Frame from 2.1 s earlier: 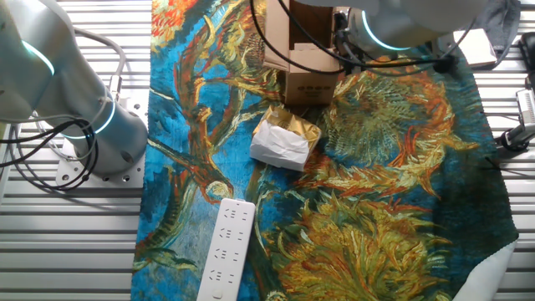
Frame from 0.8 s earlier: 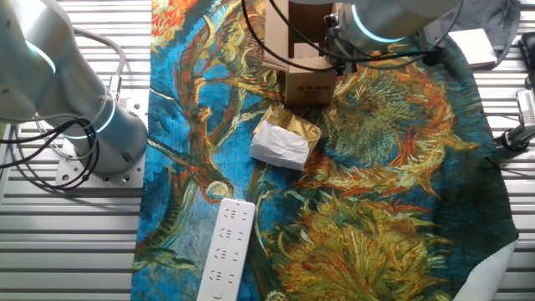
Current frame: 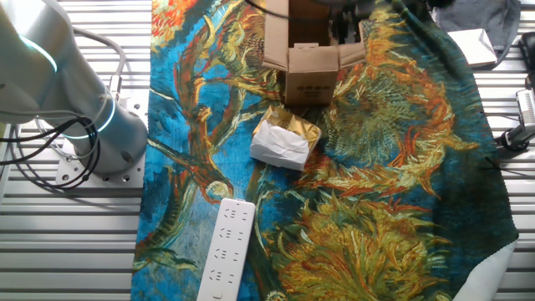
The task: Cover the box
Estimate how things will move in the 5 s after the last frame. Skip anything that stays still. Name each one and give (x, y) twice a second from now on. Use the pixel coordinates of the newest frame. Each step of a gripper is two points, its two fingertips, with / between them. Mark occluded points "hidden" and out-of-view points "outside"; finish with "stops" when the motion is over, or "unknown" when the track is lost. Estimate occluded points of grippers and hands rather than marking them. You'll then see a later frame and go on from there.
gripper: (333, 34)/(333, 34) (338, 22)/(338, 22) (348, 16)/(348, 16) (353, 13)/(353, 13) (354, 13)/(354, 13) (353, 14)/(353, 14) (353, 14)/(353, 14) (352, 14)/(352, 14) (353, 13)/(353, 13) outside outside

